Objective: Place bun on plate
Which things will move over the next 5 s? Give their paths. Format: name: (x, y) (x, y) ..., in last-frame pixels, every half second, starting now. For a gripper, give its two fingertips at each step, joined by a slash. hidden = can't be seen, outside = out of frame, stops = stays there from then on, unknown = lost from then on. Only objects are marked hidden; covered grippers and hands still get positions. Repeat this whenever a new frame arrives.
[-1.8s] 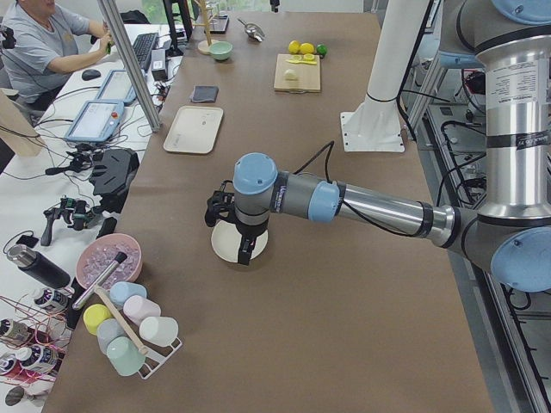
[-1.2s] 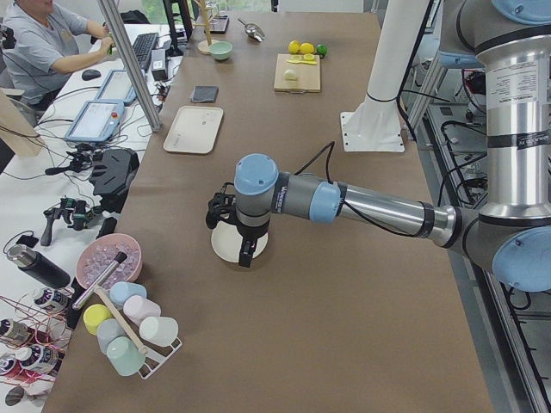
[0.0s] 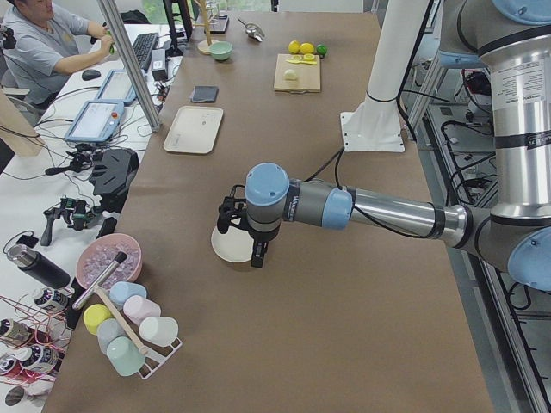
robot's left gripper: (258, 261)/(265, 232) (259, 254)/(267, 224) (259, 267)/(268, 236) (257, 267)/(267, 237) (242, 257)/(252, 232) (238, 254)/(247, 233) (227, 268)/(238, 245) (226, 273)/(237, 252) (229, 271)/(238, 252) (232, 270)/(240, 254) (236, 265)/(238, 262)

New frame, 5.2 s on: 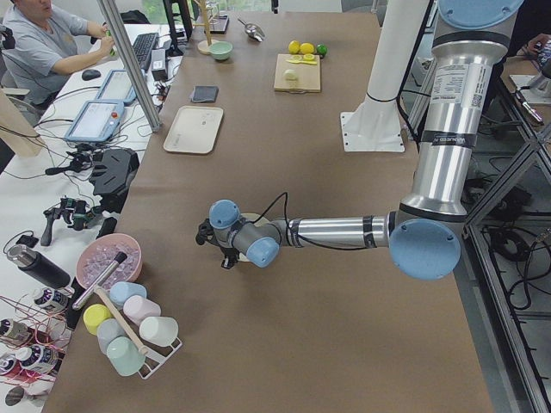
cream round plate: (244, 237) (253, 189) (262, 144) (267, 132) (270, 126) stops
small pale bun: (290, 75) (290, 75) (290, 75) (290, 75) (290, 75) (290, 75) (290, 75) (287, 77) (270, 88) (267, 107) hidden
robot's left gripper: (236, 261)/(236, 259) (239, 211)/(239, 210) (258, 161)/(258, 160) (268, 144)/(268, 143) (269, 140)/(269, 140) (269, 140)/(269, 139) (266, 142)/(266, 136) (264, 144)/(265, 128) (258, 154)/(259, 136) (255, 186)/(260, 167) (250, 194)/(255, 173)
robot's right gripper: (277, 16)/(276, 9) (274, 27)/(274, 20) (277, 48)/(278, 41) (282, 69)/(282, 61) (285, 78)/(286, 69) (287, 80)/(288, 72) (289, 81)/(290, 75) (288, 80)/(288, 77) (269, 91)/(269, 88) (263, 117)/(263, 114) (269, 129)/(269, 124)

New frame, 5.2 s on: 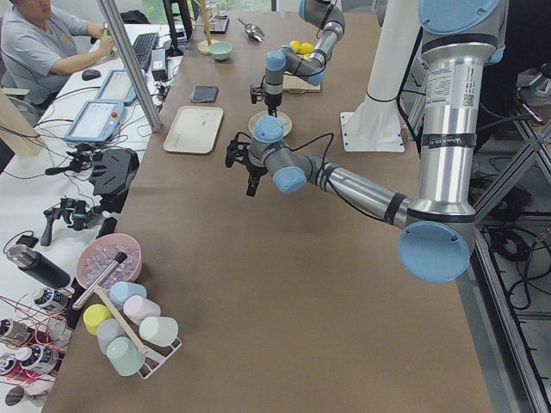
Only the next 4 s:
robot's left gripper: (250, 194)/(255, 173) (250, 193)/(255, 172) (251, 198)/(256, 177) (247, 225)/(255, 202) (263, 260)/(268, 233) (267, 272)/(271, 245) stops
robot's right gripper: (271, 131)/(270, 126) (271, 132)/(269, 123) (266, 116)/(265, 106) (262, 74)/(259, 65) (261, 42)/(257, 34) (263, 24)/(258, 17) (268, 21)/(264, 15) stops

